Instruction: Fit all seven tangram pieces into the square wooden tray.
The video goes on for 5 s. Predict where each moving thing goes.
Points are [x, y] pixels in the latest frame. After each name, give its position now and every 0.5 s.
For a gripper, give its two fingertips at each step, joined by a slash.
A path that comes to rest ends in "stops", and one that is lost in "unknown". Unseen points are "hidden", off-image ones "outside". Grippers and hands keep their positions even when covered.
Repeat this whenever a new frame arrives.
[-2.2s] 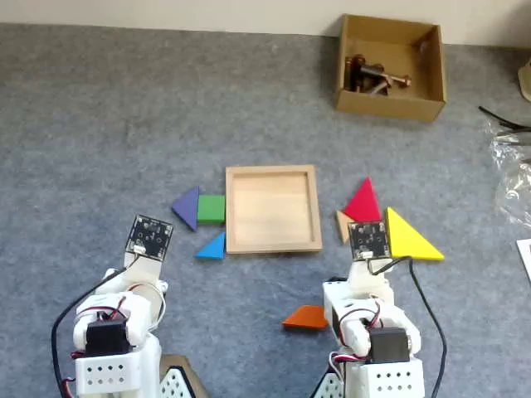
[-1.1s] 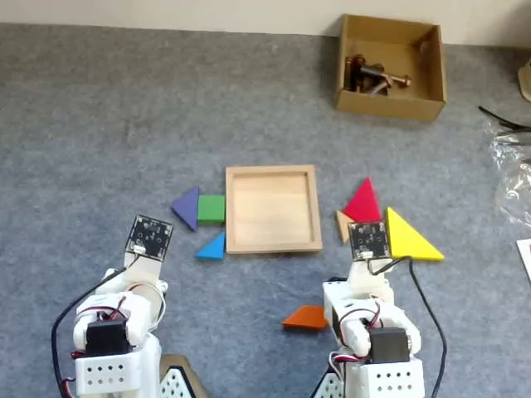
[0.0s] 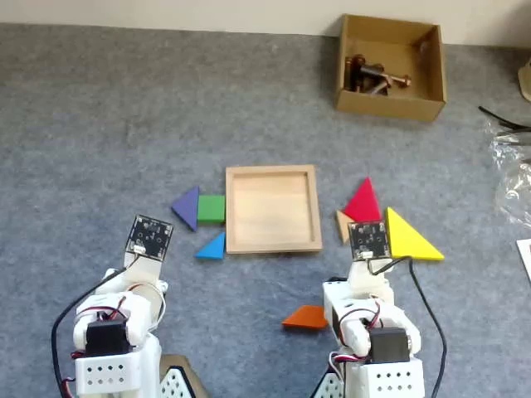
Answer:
right gripper: [337, 281]/[365, 281] [337, 281]/[365, 281] [337, 281]/[365, 281] [337, 281]/[365, 281] [337, 281]/[365, 281] [337, 281]/[365, 281] [337, 279]/[366, 279] [339, 273]/[368, 273] [374, 261]/[402, 260] [384, 265]/[413, 260] [392, 247]/[421, 243]

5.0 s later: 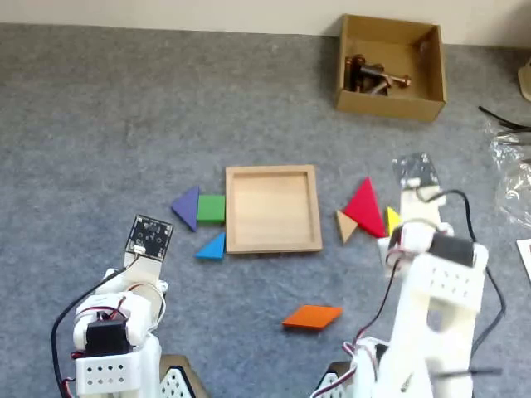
red large triangle: [365, 210] [365, 210] [365, 210] [365, 210] [365, 210] [365, 210] [365, 210] [368, 212] [363, 222] [352, 205] [317, 196]
tan small triangle: [346, 226] [346, 226] [346, 226] [346, 226] [346, 227] [347, 228] [347, 230] [349, 234] [337, 236] stops
right gripper: [392, 247]/[421, 243] [373, 224]/[407, 215] [361, 215]/[397, 207] [349, 207]/[387, 199] [347, 207]/[385, 200] [346, 210]/[384, 203] [346, 213]/[384, 206] [352, 217]/[384, 211] [351, 221]/[381, 215] [340, 206]/[368, 196] [309, 203]/[329, 183]

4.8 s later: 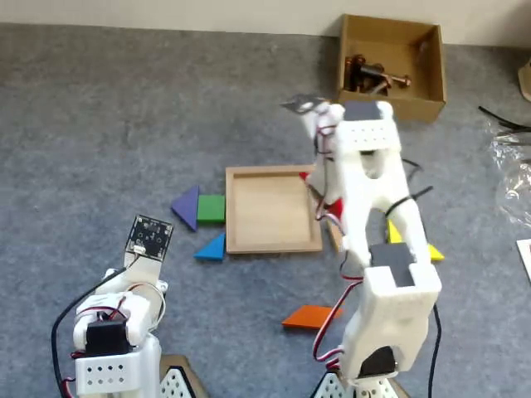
red large triangle: [334, 193] [292, 199] [280, 196] [276, 196] [281, 196] [284, 195] [259, 198] [256, 208] [253, 206] [253, 206] [261, 203]
right gripper: [324, 200]/[348, 183] [288, 208]/[302, 183] [278, 206]/[286, 179] [272, 205]/[285, 180] [270, 201]/[294, 182] [270, 200]/[299, 187] [247, 204]/[275, 192] [243, 214]/[272, 202] [241, 211]/[269, 200] [241, 211]/[269, 200] [248, 207]/[277, 197]

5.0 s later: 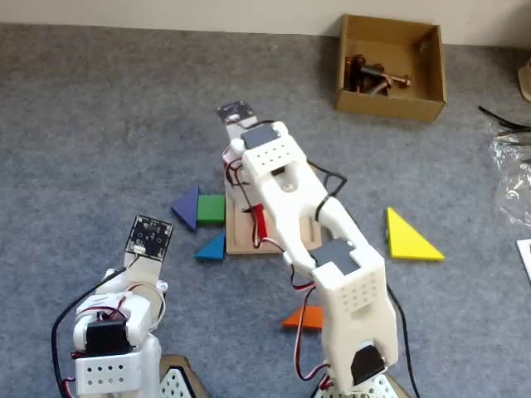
right gripper: [248, 207]/[277, 197] [251, 207]/[281, 195] [254, 207]/[285, 193] [256, 208]/[291, 191] [273, 202]/[301, 189] [288, 199]/[311, 189] [279, 210]/[302, 198] [271, 221]/[292, 206] [262, 231]/[283, 215] [241, 241]/[261, 222] [241, 240]/[261, 221]

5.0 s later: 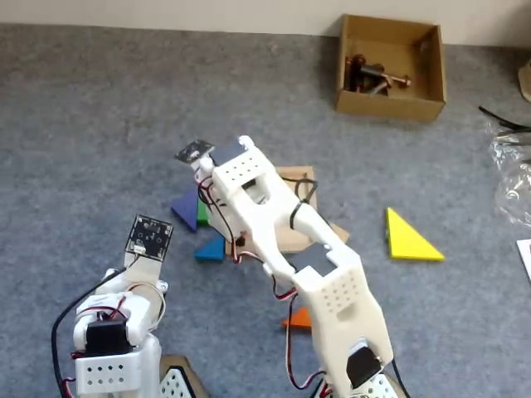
yellow large triangle: [408, 240] [408, 240] [408, 240] [408, 240] [408, 240] [408, 240] [408, 240] [408, 240] [412, 236] [417, 231] [423, 226]
right gripper: [241, 240]/[261, 221] [261, 219]/[283, 202] [351, 191]/[376, 180] [408, 207]/[434, 200] [413, 214]/[440, 206] [414, 223]/[438, 209] [413, 235]/[436, 214] [402, 251]/[425, 225] [400, 255]/[422, 228] [406, 248]/[427, 223] [412, 241]/[433, 219]

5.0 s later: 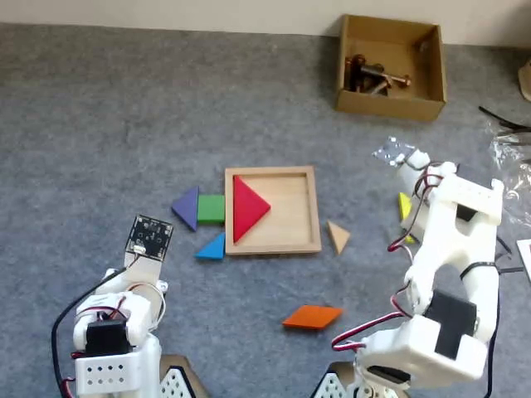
yellow large triangle: [423, 226] hidden hidden [420, 237] [420, 237] hidden [398, 230] [393, 225] [379, 217] hidden hidden
right gripper: [412, 241]/[433, 219] [411, 244]/[432, 224] [409, 248]/[431, 228] [408, 250]/[430, 230] [408, 250]/[429, 231] [403, 248]/[424, 229] [390, 245]/[410, 225] [381, 240]/[402, 219] [361, 233]/[380, 210] [335, 226]/[353, 203] [332, 222]/[348, 199]

